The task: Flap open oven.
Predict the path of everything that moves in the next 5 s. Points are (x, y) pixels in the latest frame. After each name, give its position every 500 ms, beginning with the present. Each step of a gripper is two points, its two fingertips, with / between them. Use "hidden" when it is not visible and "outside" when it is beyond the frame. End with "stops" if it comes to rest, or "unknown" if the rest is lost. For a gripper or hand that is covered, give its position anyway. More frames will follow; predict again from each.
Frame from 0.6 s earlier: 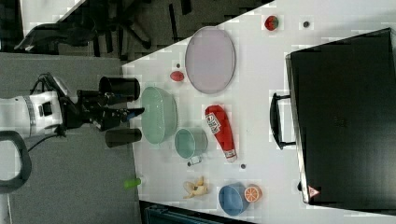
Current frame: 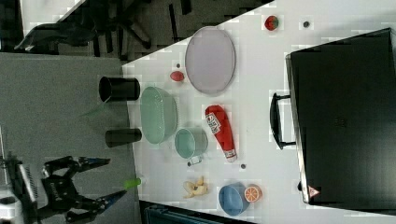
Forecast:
robot gripper: (110, 161)/(126, 191) (134, 162)/(145, 181) (159, 163)/(164, 171) (197, 149)/(202, 154) (238, 132)/(244, 136) (265, 126)/(271, 127) (287, 122)/(292, 122) (287, 126)/(292, 125) (277, 125)/(282, 125) (269, 125)/(273, 124) (267, 124)/(271, 123)

